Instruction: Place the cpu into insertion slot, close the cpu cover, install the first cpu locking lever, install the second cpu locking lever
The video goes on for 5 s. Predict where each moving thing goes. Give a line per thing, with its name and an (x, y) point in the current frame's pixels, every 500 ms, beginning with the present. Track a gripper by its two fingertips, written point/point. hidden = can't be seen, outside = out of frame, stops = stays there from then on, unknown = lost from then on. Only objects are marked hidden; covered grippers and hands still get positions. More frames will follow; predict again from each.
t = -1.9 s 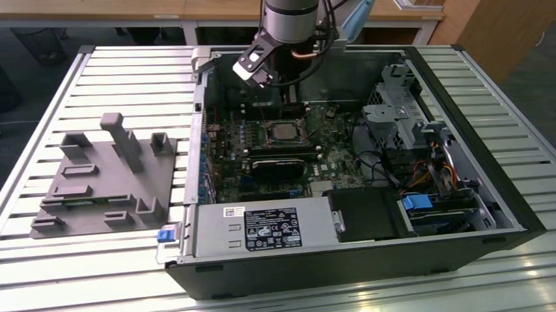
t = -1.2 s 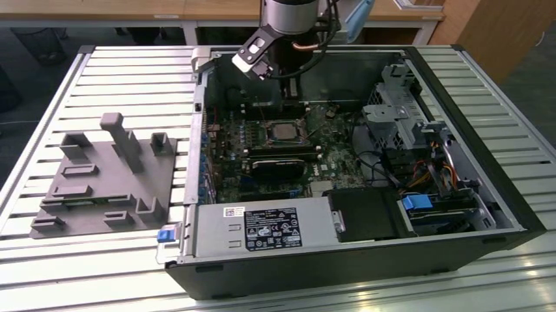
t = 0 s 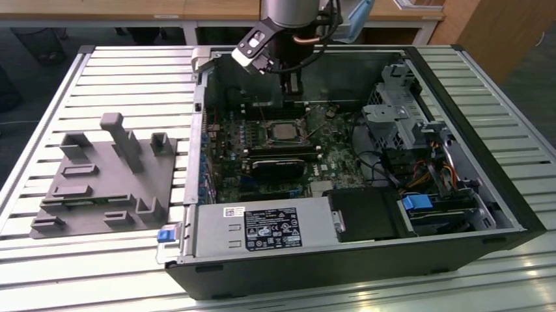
gripper: (288, 115)/(288, 115) (289, 116)/(289, 115) (291, 115)/(291, 115) (292, 114)/(292, 113) (294, 113)/(294, 113) (296, 113)/(296, 113) (300, 113)/(300, 113) (302, 113)/(302, 113) (305, 113)/(305, 112) stops

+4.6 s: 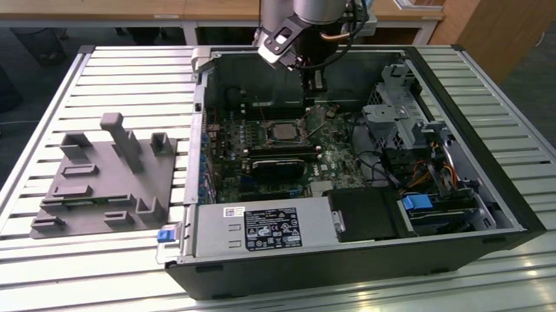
gripper: (307, 113)/(307, 112) (309, 112)/(309, 112) (311, 112)/(311, 112) (313, 112)/(313, 112) (315, 112)/(315, 112) (317, 112)/(317, 112) (319, 112)/(319, 112) (322, 112)/(322, 111) (325, 112)/(325, 112) stops

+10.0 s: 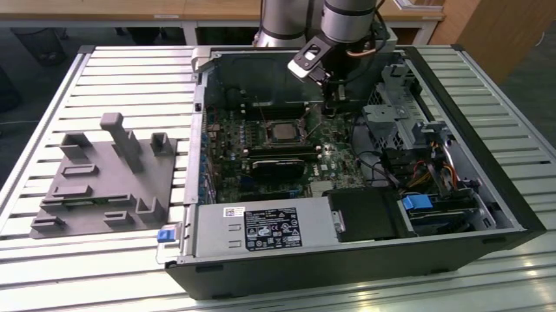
gripper: (326, 120)/(326, 119) (326, 120)/(326, 119) (324, 120)/(324, 120) (322, 120)/(322, 120) (321, 120)/(321, 120) (321, 120)/(320, 120) (317, 120)/(317, 120) (316, 120)/(316, 120) (315, 120)/(315, 120) stops

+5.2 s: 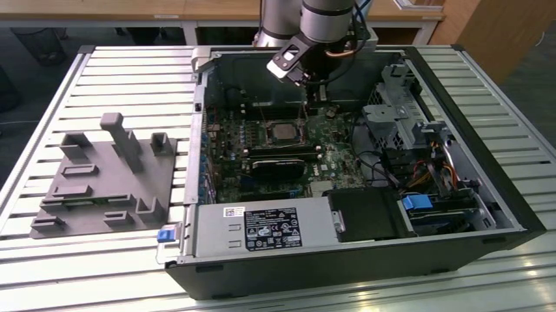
metal CPU cover frame: (302, 120) (290, 128) (285, 131) stops
gripper: (311, 121)/(311, 120) (307, 121)/(307, 121) (303, 122)/(303, 122) (301, 123)/(300, 123) (295, 123)/(295, 123) (292, 124)/(292, 123) (289, 124)/(289, 124) (287, 124)/(287, 124) stops

